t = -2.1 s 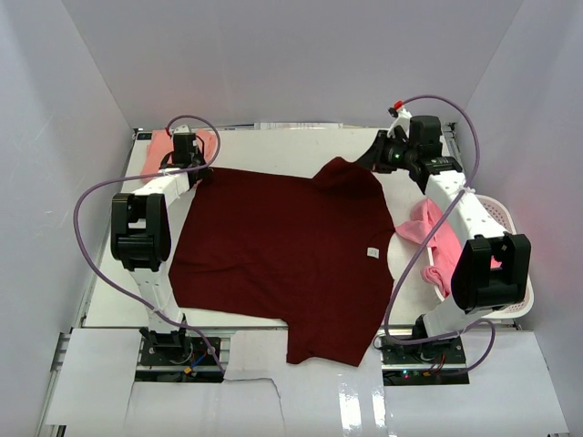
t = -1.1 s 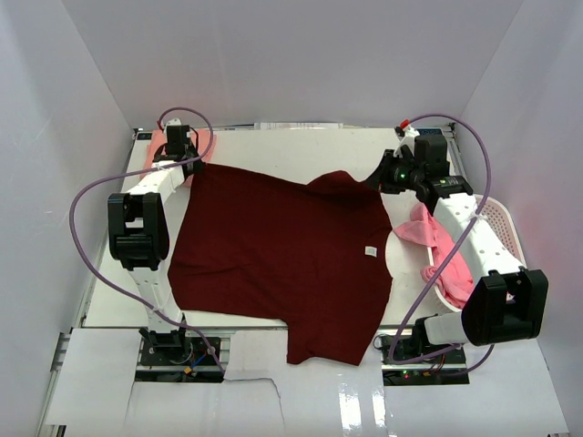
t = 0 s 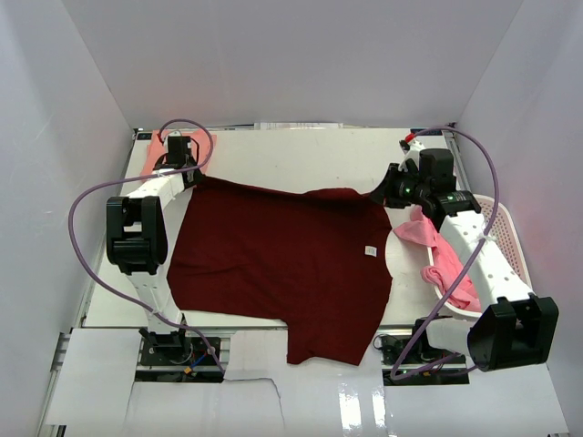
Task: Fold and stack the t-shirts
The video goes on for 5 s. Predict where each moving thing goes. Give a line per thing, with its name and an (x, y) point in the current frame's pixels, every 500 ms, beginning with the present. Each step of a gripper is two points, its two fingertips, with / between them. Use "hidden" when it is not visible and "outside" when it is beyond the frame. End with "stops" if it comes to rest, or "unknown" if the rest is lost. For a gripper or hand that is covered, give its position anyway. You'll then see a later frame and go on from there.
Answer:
robot's left gripper: (194, 179)/(194, 179) (190, 175)/(190, 175) (189, 180)/(189, 180) (189, 189)/(189, 189) (189, 193)/(189, 193) (190, 194)/(190, 194) (186, 198)/(186, 198) (185, 192)/(185, 192) (194, 195)/(194, 195) (187, 205)/(187, 205) (191, 203)/(191, 203)
robot's right gripper: (370, 196)/(370, 196) (371, 201)/(371, 201) (372, 207)/(372, 207) (372, 220)/(372, 220) (372, 232)/(372, 232) (370, 239)/(370, 239) (368, 241)/(368, 241) (366, 243)/(366, 243) (363, 243)/(363, 243) stops

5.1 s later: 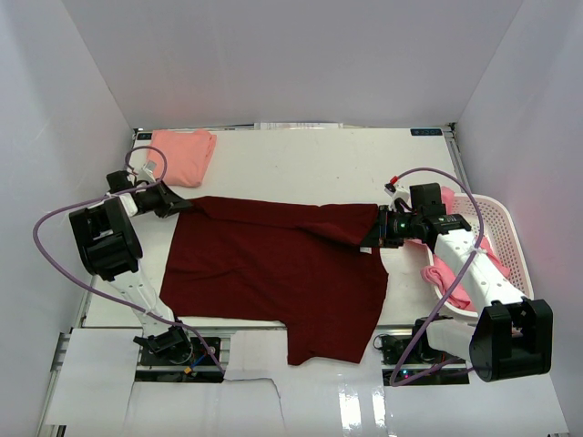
dark red t-shirt: (281, 267) (281, 267) (281, 267) (281, 267) (281, 267) (281, 267) (282, 267) (283, 267) (284, 265) (290, 255) (291, 253)
robot's left gripper: (191, 204)/(191, 204) (190, 209)/(190, 209) (185, 203)/(185, 203) (174, 208)/(189, 198) (161, 205)/(179, 192) (159, 196)/(176, 183) (183, 178)/(201, 169) (207, 183)/(222, 176) (216, 190)/(231, 184) (217, 186)/(233, 181) (213, 189)/(230, 183)
robot's right gripper: (361, 243)/(361, 243) (360, 242)/(360, 242) (360, 244)/(360, 244) (360, 244)/(360, 244) (360, 244)/(360, 244) (354, 261)/(375, 265) (361, 218)/(361, 218) (362, 212)/(362, 212) (364, 209)/(364, 209) (361, 192)/(361, 192) (361, 190)/(361, 190)

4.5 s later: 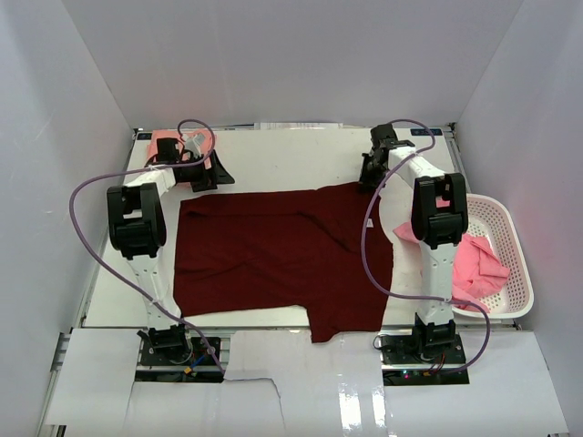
folded salmon t-shirt: (179, 157) (179, 157) (179, 157) (179, 157) (179, 157) (179, 157) (177, 157) (157, 159) (143, 161) stops
robot's left gripper: (217, 186)/(233, 181) (212, 188)/(230, 182) (214, 193)/(231, 186) (217, 194)/(233, 186) (218, 190)/(234, 182) (212, 152)/(229, 145) (212, 157)/(229, 149) (192, 162)/(209, 152) (182, 158)/(195, 146) (190, 152)/(204, 143) (186, 185)/(186, 172)
robot's right gripper: (361, 191)/(361, 191) (361, 190)/(361, 190) (361, 190)/(361, 190) (361, 190)/(361, 190) (362, 188)/(362, 188) (362, 188)/(362, 188) (362, 188)/(362, 188) (362, 188)/(362, 188) (361, 188)/(361, 188) (361, 189)/(361, 189) (356, 185)/(373, 190)

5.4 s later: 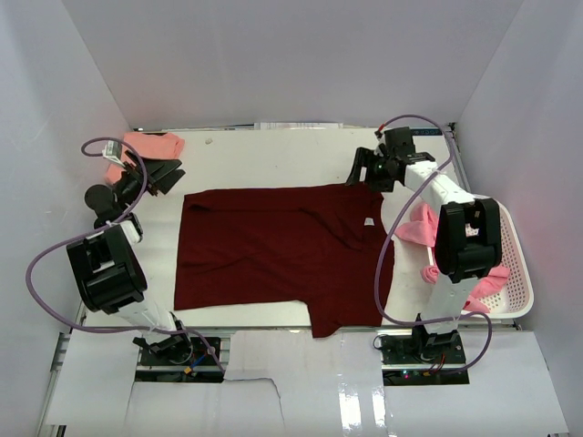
robot's left gripper: (183, 170)/(180, 161) (185, 173)/(182, 164) (189, 173)/(190, 170) (193, 175)/(194, 172) (175, 182)/(188, 168) (157, 196)/(176, 179) (171, 168)/(195, 169) (193, 197)/(209, 207) (185, 204)/(200, 215) (185, 201)/(197, 210) (185, 202)/(196, 208)
robot's right gripper: (347, 184)/(368, 189) (327, 212)/(345, 212) (329, 230)/(342, 230) (332, 232)/(337, 232) (334, 232)/(334, 232) (333, 226)/(333, 226) stops

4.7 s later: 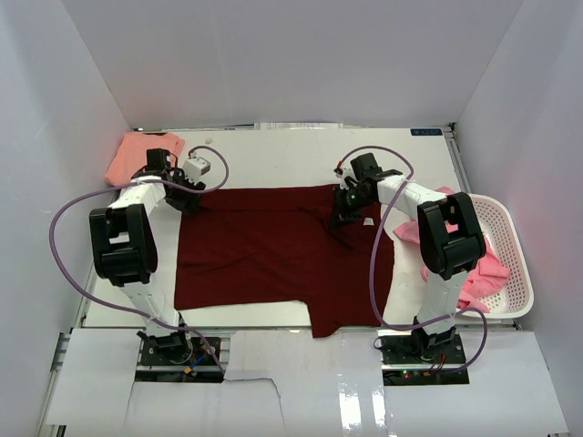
robot's left gripper: (185, 201)/(197, 210) (186, 202)/(196, 209) (187, 201)/(193, 204) (185, 199)/(195, 205) (187, 200)/(193, 204) (190, 202)/(190, 202) (189, 195)/(189, 195) (188, 200)/(188, 200) (189, 202)/(189, 202) (189, 200)/(189, 200) (188, 205)/(188, 205)
robot's right gripper: (329, 227)/(330, 227) (329, 228)/(329, 228) (328, 228)/(328, 228) (328, 230)/(328, 230) (327, 230)/(327, 230) (327, 231)/(327, 231) (329, 227)/(329, 227) (337, 222)/(337, 222) (342, 221)/(342, 221) (345, 220)/(345, 220) (347, 232)/(347, 232)

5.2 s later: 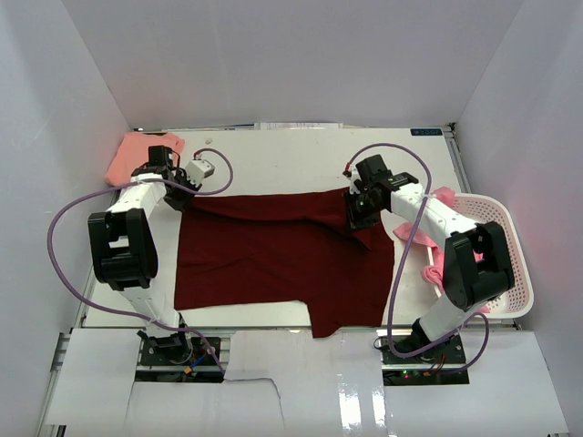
dark red t-shirt: (291, 254) (291, 255) (291, 255) (291, 255) (291, 255) (291, 255) (291, 254) (293, 253) (293, 248) (293, 234) (292, 232)
robot's left gripper: (189, 207)/(189, 207) (189, 215)/(189, 215) (181, 213)/(187, 218) (165, 193)/(188, 207) (167, 170)/(194, 170) (184, 184)/(208, 180) (200, 190)/(222, 185) (216, 199)/(237, 196) (219, 198)/(239, 193) (217, 187)/(237, 181) (214, 187)/(234, 181)
robot's right gripper: (346, 232)/(346, 232) (344, 243)/(345, 243) (340, 246)/(355, 244) (342, 228)/(356, 227) (346, 199)/(355, 200) (352, 185)/(361, 186) (358, 191)/(368, 193) (361, 191)/(371, 193) (359, 185)/(369, 187) (358, 171)/(369, 175) (364, 177)/(378, 182)

